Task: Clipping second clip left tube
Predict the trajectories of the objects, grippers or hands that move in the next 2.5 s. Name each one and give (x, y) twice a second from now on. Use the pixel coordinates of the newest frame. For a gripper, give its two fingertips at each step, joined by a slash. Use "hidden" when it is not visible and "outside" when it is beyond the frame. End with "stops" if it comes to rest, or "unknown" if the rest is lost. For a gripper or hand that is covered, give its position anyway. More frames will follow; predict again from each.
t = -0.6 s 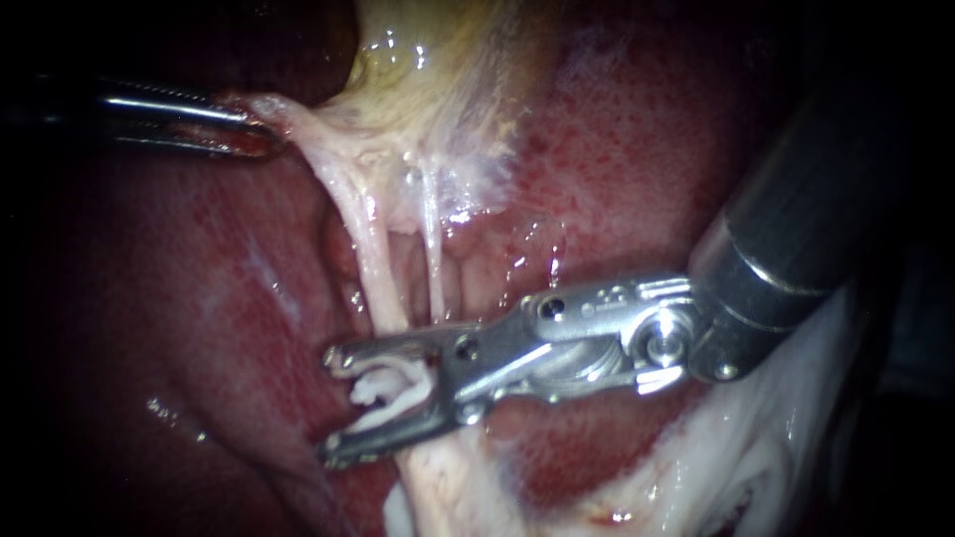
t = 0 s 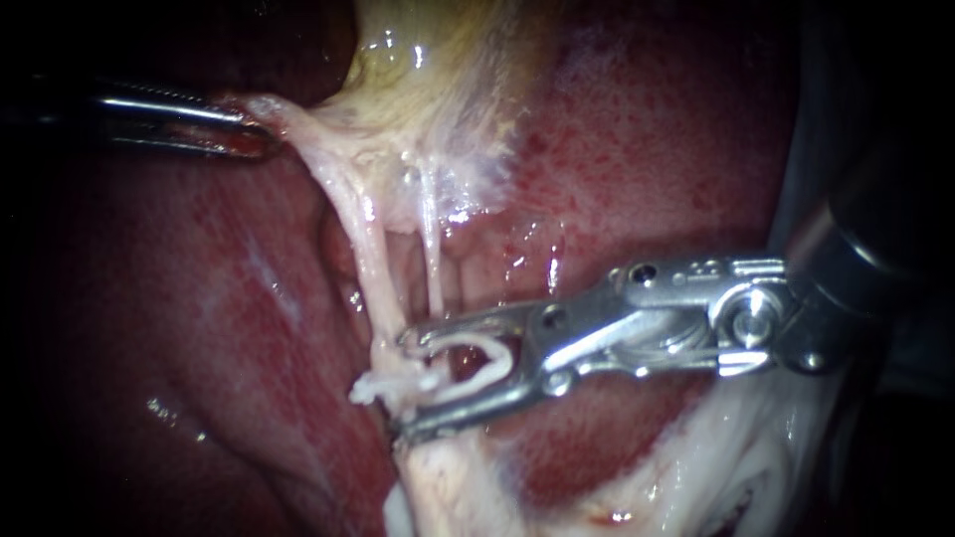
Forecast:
white surgical clip: (455, 374) (461, 352) (421, 368) (380, 383) (370, 388) (360, 403)
right gripper: (401, 342)/(395, 434) (416, 321)/(407, 404) (374, 338)/(367, 418) (331, 355)/(327, 433) (319, 359)/(313, 439) (306, 391)/(301, 443)

